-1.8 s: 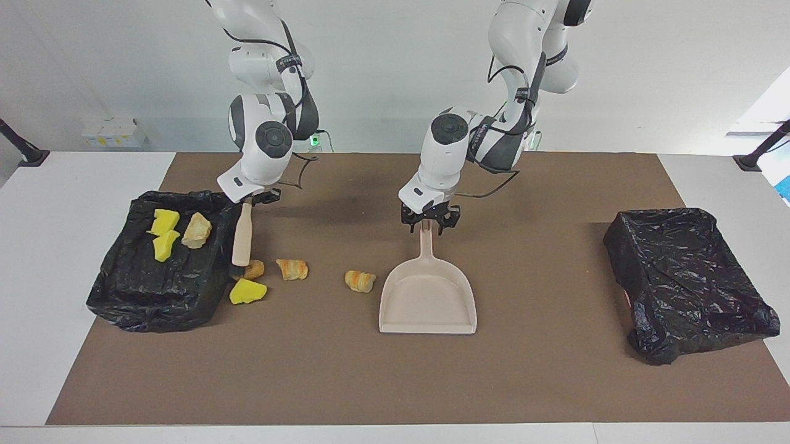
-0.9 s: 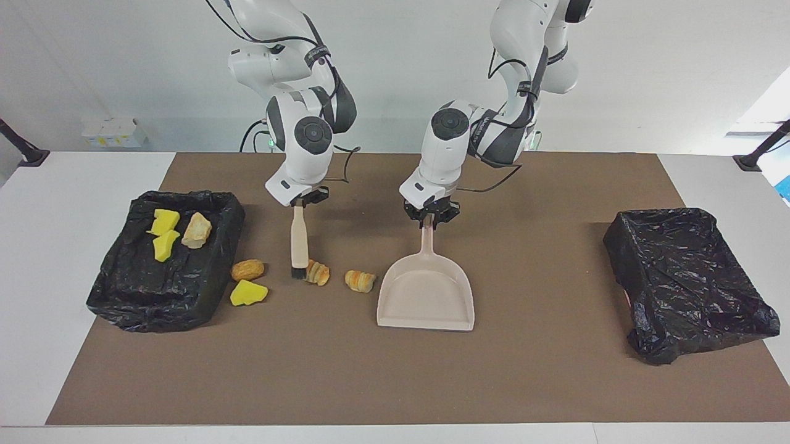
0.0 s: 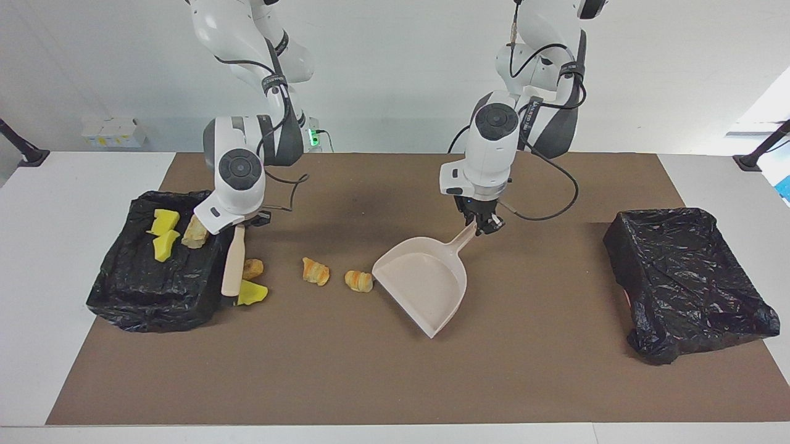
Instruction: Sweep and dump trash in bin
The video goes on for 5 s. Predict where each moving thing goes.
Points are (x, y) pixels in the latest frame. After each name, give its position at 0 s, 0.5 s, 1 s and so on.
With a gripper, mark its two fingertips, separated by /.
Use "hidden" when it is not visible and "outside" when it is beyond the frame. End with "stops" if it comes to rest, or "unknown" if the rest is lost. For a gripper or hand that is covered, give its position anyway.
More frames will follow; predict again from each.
beige hand brush: (235, 259) (260, 264) (306, 255) (271, 256) (242, 255) (238, 251) (247, 253) (288, 246) (285, 243) (240, 248) (229, 254)
yellow sponge piece: (251, 292) (261, 295) (313, 285) (285, 286) (263, 287) (262, 287) (265, 287) (299, 289) (313, 289) stops
robot's left gripper: (469, 226)/(478, 233) (484, 224)/(490, 234) (490, 233)/(495, 243) (483, 238)/(488, 248) (481, 237)/(485, 247) stops
robot's right gripper: (235, 224)/(245, 226) (258, 230)/(268, 230) (304, 221)/(313, 220) (264, 218)/(273, 219) (246, 218)/(256, 220) (238, 214)/(248, 215) (250, 218)/(260, 219) (292, 213)/(301, 214) (295, 204)/(304, 206) (246, 210)/(256, 213) (236, 219)/(245, 221)

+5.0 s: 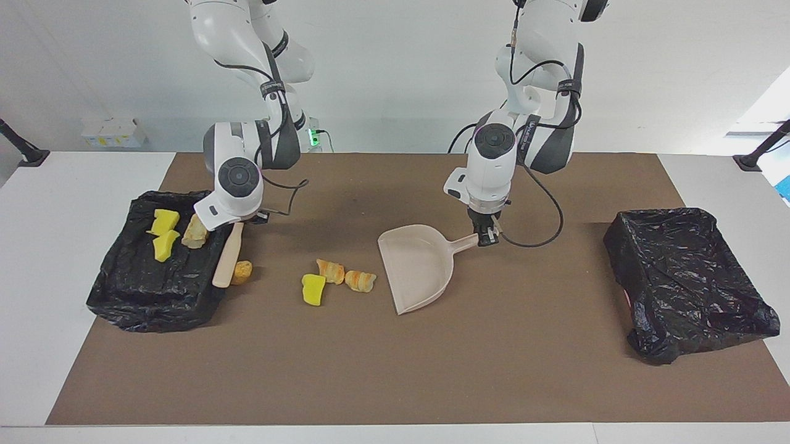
beige hand brush: (228, 254) (270, 250) (302, 241) (258, 244) (242, 250) (252, 252) (289, 254) (328, 255) (368, 246) (396, 229) (389, 215)
beige dustpan: (418, 265) (418, 263) (417, 265) (417, 265) (417, 264) (415, 264) (413, 262) (420, 257) (425, 254) (426, 254) (430, 250)
yellow sponge piece: (314, 289) (314, 289) (317, 291) (317, 291) (317, 291) (317, 291) (318, 289) (340, 291) (386, 277) (412, 266) (418, 259)
brown bread roll: (239, 273) (249, 274) (252, 274) (253, 273) (254, 273) (265, 272) (305, 270) (346, 269) (389, 258) (416, 244) (432, 234)
striped croissant piece: (331, 271) (331, 271) (332, 271) (332, 271) (332, 271) (332, 271) (336, 270) (361, 287) (410, 275) (431, 271) (440, 267)
striped croissant piece: (359, 281) (359, 281) (362, 281) (363, 281) (363, 281) (363, 281) (365, 281) (383, 294) (406, 289) (411, 285) (412, 278)
robot's right gripper: (236, 218)/(245, 221) (271, 217)/(280, 218) (318, 206)/(327, 207) (268, 208)/(277, 211) (242, 217)/(251, 220) (258, 219)/(267, 221) (295, 220)/(304, 221) (328, 224)/(337, 225) (369, 216)/(377, 216) (393, 201)/(401, 200) (381, 188)/(390, 186)

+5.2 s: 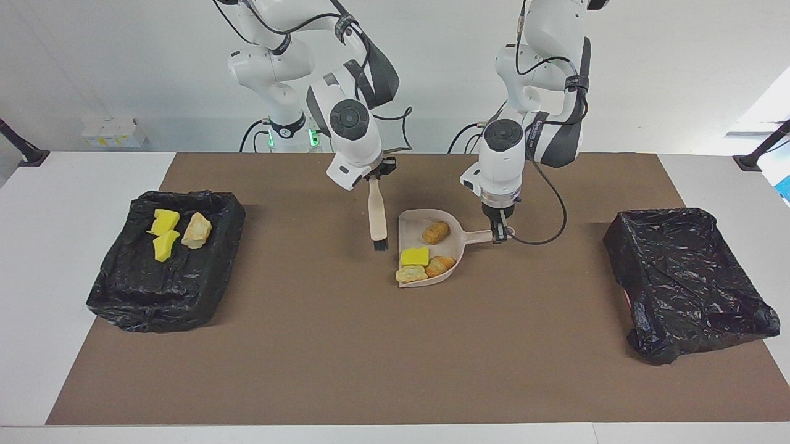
beige hand brush: (377, 211) (379, 199) (406, 188) (417, 193) stops
beige dustpan: (433, 247) (446, 247) (499, 245) (573, 242) (646, 230) (694, 224) (742, 217) (771, 206) (783, 205) (775, 200) (735, 202)
yellow sponge piece: (415, 257) (428, 257) (483, 254) (563, 253) (636, 241) (681, 235) (725, 228) (739, 229) (713, 260) stops
brown bread roll: (436, 232) (449, 232) (500, 229) (570, 224) (639, 213) (688, 205) (736, 197) (716, 200) (651, 221) (658, 224) (658, 224)
striped croissant piece: (441, 265) (454, 266) (510, 264) (592, 259) (666, 249) (715, 243) (765, 237) (756, 248) (694, 302) (700, 317) (700, 317)
striped croissant piece: (411, 274) (423, 274) (481, 273) (570, 274) (646, 262) (688, 256) (730, 250) (718, 245) (657, 240) stops
robot's left gripper: (494, 233)/(496, 242) (511, 234)/(513, 243) (567, 229)/(570, 238) (640, 215)/(648, 224) (719, 205)/(728, 215) outside outside outside outside outside outside
robot's right gripper: (368, 178)/(377, 177) (366, 166)/(374, 164) (397, 159)/(405, 158) (408, 168)/(416, 168) (398, 168)/(428, 167) (371, 160)/(405, 160) (333, 162)/(371, 158) (295, 166)/(336, 161) (236, 166)/(282, 163) (191, 164)/(238, 168) (171, 160)/(214, 166)

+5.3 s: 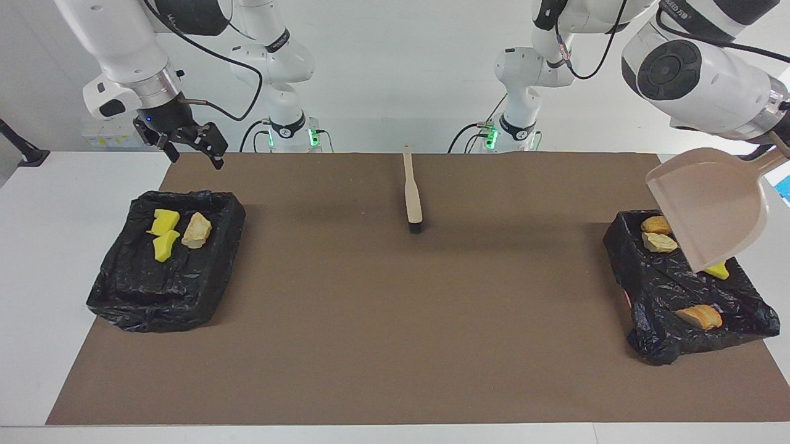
beige dustpan: (712, 203) (645, 236) (587, 266) (553, 283) (513, 297) (479, 307) (458, 308) (448, 316) (444, 324) (433, 324) (429, 320)
robot's left gripper: outside (713, 170)/(727, 180) (629, 194)/(644, 201) (573, 209)/(587, 213) (521, 225)/(534, 228) (474, 236)/(486, 237) (449, 239)/(461, 240) (437, 244)/(449, 245) (432, 253)/(444, 254) (422, 256)/(434, 256) (421, 252)/(432, 252)

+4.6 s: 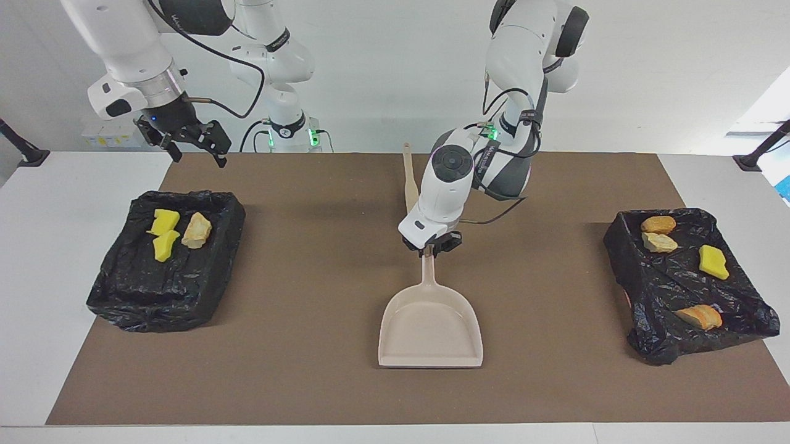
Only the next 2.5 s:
robot's left gripper: (421, 255)/(433, 255) (419, 251)/(433, 251) (415, 247)/(450, 248) (469, 252)/(507, 251) (552, 215)/(595, 218) (613, 174)/(660, 177)

